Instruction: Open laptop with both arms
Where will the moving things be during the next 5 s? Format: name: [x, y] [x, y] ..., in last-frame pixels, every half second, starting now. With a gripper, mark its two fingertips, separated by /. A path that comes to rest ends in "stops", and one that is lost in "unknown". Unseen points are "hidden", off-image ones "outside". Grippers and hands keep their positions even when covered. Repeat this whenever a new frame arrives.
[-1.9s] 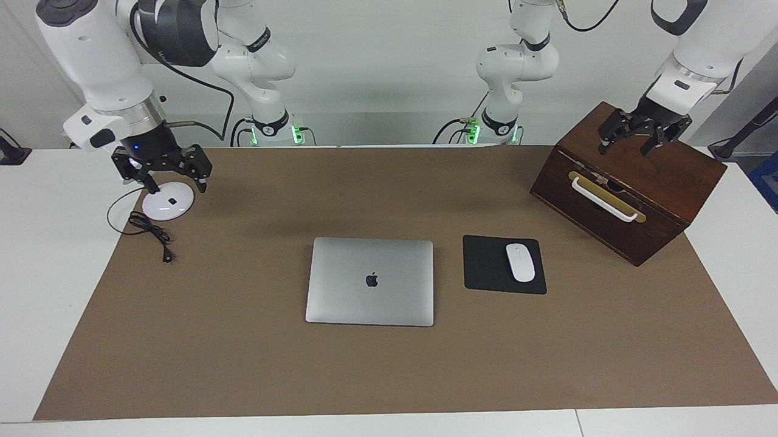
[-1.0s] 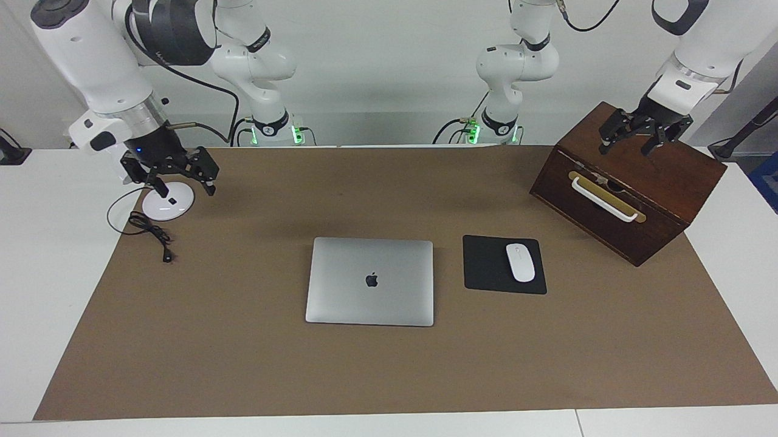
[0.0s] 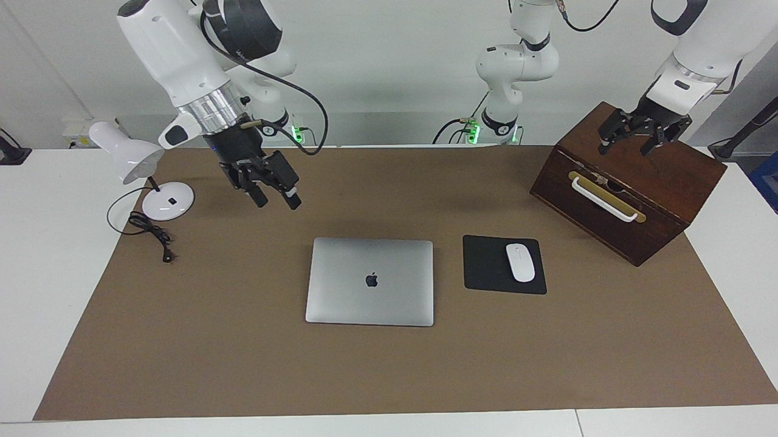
robot's left gripper: [603, 151]/[642, 152] [612, 157]/[652, 157] [622, 164]/[636, 163] [627, 164]/[627, 164] [626, 175]/[626, 175] [608, 189]/[608, 189] [544, 202]/[544, 202] [507, 213]/[507, 213] [472, 227]/[472, 227] [455, 235]/[455, 235] [434, 235]/[434, 235]
robot's right gripper: [263, 205]/[294, 207] [306, 209]/[331, 211] [337, 243]/[358, 245] [377, 261]/[396, 261] [378, 265]/[394, 266] [390, 255]/[403, 255] [391, 245]/[401, 243] [390, 233]/[396, 234] [373, 231]/[378, 234] [371, 233]/[376, 236] [372, 236]/[378, 240]

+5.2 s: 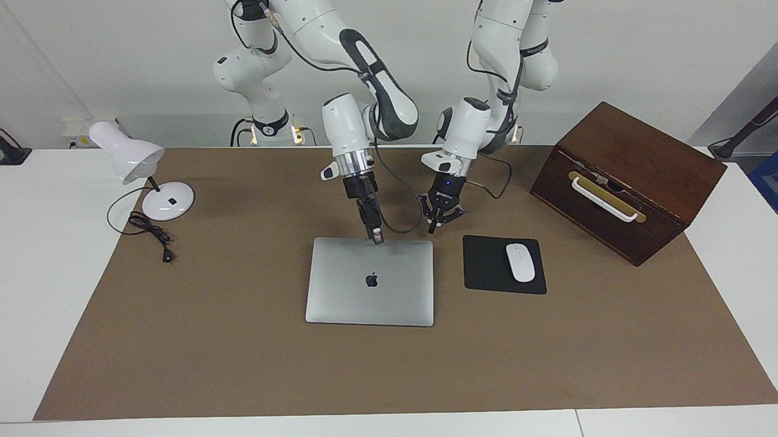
robot's left gripper: [431, 234]/[431, 234] [419, 237]/[420, 237] [416, 243]/[417, 243] [417, 249]/[417, 249] [421, 253]/[421, 254] [422, 256]/[422, 256] stops
robot's right gripper: [373, 238]/[379, 244] [374, 241]/[381, 247] [377, 241]/[384, 247] [383, 233]/[390, 239] [381, 232]/[388, 239] [377, 235]/[384, 241] [372, 238]/[378, 245] [368, 242]/[374, 249] [368, 247]/[375, 254] [371, 256]/[377, 262] [376, 262]/[382, 268]

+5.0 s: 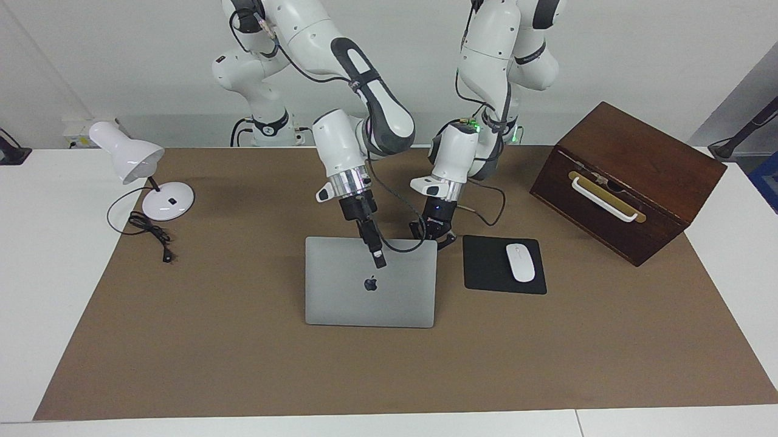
robot's right gripper: [376, 261]/[382, 267] [374, 267]/[380, 274] [367, 275]/[373, 284] [355, 275]/[363, 292] [351, 279]/[360, 299] [344, 288]/[353, 309] [339, 292]/[348, 314] [328, 280]/[339, 304] [256, 232]/[279, 247] [171, 212]/[218, 214] [113, 203]/[168, 202]

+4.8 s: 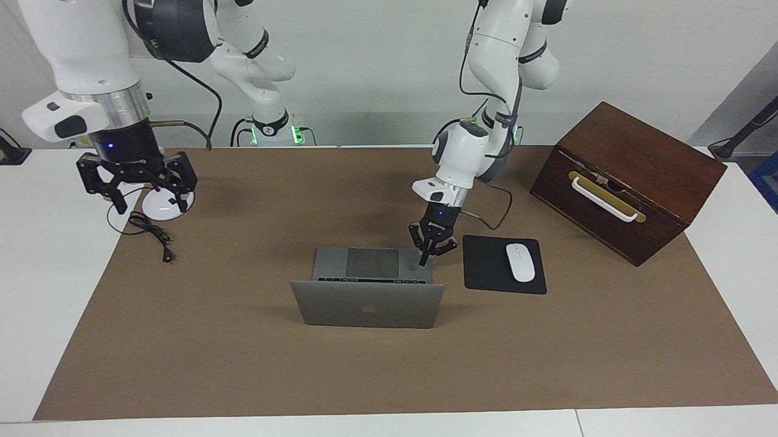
robot's left gripper: [423, 265]/[423, 266] [443, 247]/[444, 247] [497, 223]/[498, 223] [565, 198]/[566, 198] [588, 176]/[620, 182] [603, 160]/[645, 162] [603, 158]/[642, 157] [605, 157]/[644, 155] [600, 158]/[639, 156] stops
robot's right gripper: [124, 211]/[180, 209] [121, 202]/[173, 200] [128, 185]/[178, 183] [124, 162]/[175, 161] [129, 160]/[178, 159] [130, 161]/[179, 160] [132, 164]/[180, 163] [148, 187]/[193, 186] stops

